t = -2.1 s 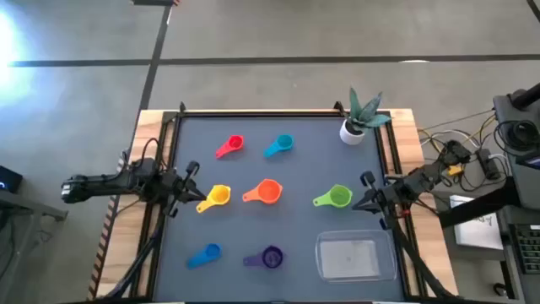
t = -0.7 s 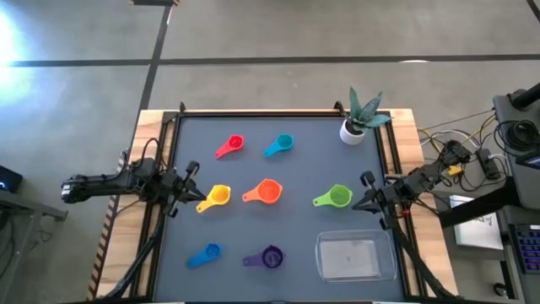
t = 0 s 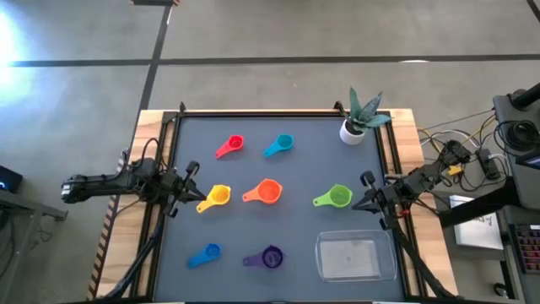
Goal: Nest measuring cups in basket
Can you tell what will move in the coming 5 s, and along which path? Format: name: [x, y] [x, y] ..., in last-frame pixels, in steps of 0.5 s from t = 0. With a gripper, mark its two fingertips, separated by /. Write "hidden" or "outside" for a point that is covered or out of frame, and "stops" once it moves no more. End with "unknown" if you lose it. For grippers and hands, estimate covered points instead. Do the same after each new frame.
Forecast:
robot's left gripper: [207, 199]/[207, 199] [207, 199]/[207, 199] [206, 198]/[206, 198] [213, 176]/[213, 176] [247, 165]/[247, 172] [281, 166]/[281, 180] [301, 177]/[300, 191] [315, 185]/[314, 199] [321, 192]/[319, 206] [324, 191]/[323, 209] [322, 193]/[322, 209]

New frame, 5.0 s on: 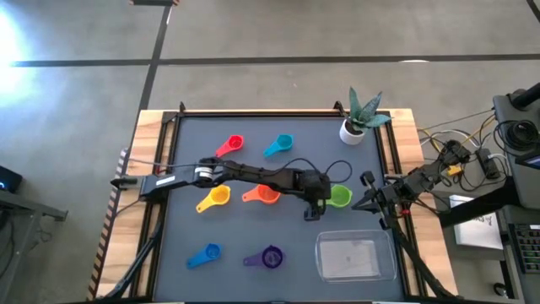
green measuring cup: [334, 197] [334, 197] [332, 197] [325, 190] [309, 180] [283, 176] [262, 179] [263, 184] [263, 189] stops
robot's left gripper: [322, 193]/[322, 209] [321, 198]/[321, 203] [318, 196]/[318, 201] [313, 189]/[313, 194] [296, 180]/[296, 185] [271, 179]/[271, 185] [251, 184]/[252, 189] [251, 190]/[252, 195] [251, 192]/[252, 198] [252, 188]/[254, 201] [248, 237]/[246, 251]

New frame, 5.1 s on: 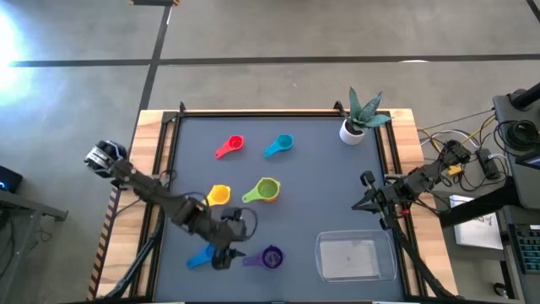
purple measuring cup: [266, 258] [266, 258] [266, 258] [265, 246] [262, 216] [259, 186] stops
robot's left gripper: [248, 240]/[246, 255] [254, 252]/[252, 271] [255, 251]/[255, 269] [258, 249]/[258, 256] [254, 198]/[256, 205] [249, 189]/[251, 195] [250, 189]/[252, 195] [249, 186]/[253, 199] [225, 183]/[228, 196] [209, 188]/[213, 198] [200, 188]/[205, 198]

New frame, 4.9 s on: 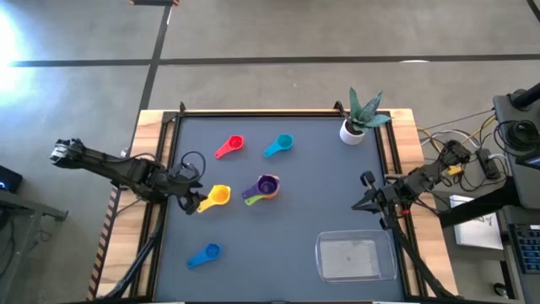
yellow measuring cup: [215, 198] [215, 198] [215, 198] [215, 198] [224, 192] [240, 183] [263, 186] stops
robot's left gripper: [202, 187]/[207, 197] [197, 186]/[203, 196] [204, 182]/[211, 191] [208, 182]/[215, 191] [212, 185]/[215, 189] [245, 174]/[245, 174] [268, 176]/[268, 176] [265, 176]/[266, 177] [265, 169]/[267, 176] [263, 151]/[265, 161] [248, 152]/[249, 162]

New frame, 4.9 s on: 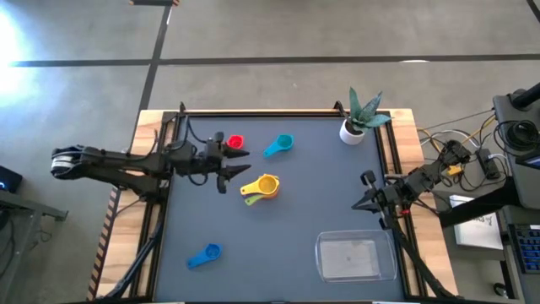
robot's left gripper: [250, 155]/[251, 165] [247, 137]/[250, 147] [252, 132]/[256, 141] [261, 143]/[263, 152] [256, 142]/[258, 150] stops
robot's right gripper: [352, 209]/[352, 209] [349, 190]/[349, 190] [348, 175]/[348, 175] [324, 180]/[324, 180] [302, 169]/[302, 169] [290, 169]/[291, 166] [284, 167]/[286, 160] [281, 165]/[283, 157] [282, 165]/[284, 158] [283, 159]/[284, 151] [284, 149]/[286, 141]

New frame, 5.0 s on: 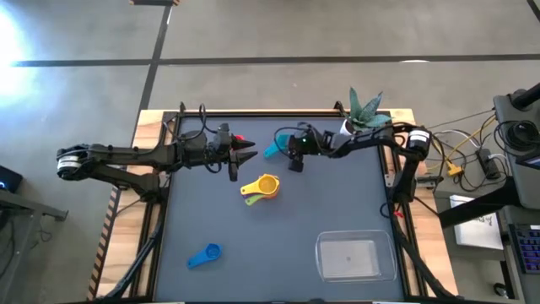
teal measuring cup: [280, 145] [283, 145] [284, 145] [285, 147] [281, 156] [279, 171] [273, 182] [264, 187] stops
robot's left gripper: [256, 145]/[258, 152] [256, 145]/[258, 152] [256, 145]/[257, 152] [256, 145]/[257, 152] [255, 145]/[257, 152] [255, 150]/[257, 157] [241, 151]/[243, 157] stops
robot's right gripper: [284, 149]/[286, 142] [285, 152]/[287, 145] [285, 151]/[286, 147] [284, 153]/[284, 153] [279, 163]/[279, 163] [278, 178]/[278, 178] [271, 188]/[271, 188] [262, 195]/[263, 195] [264, 187]/[264, 186] stops

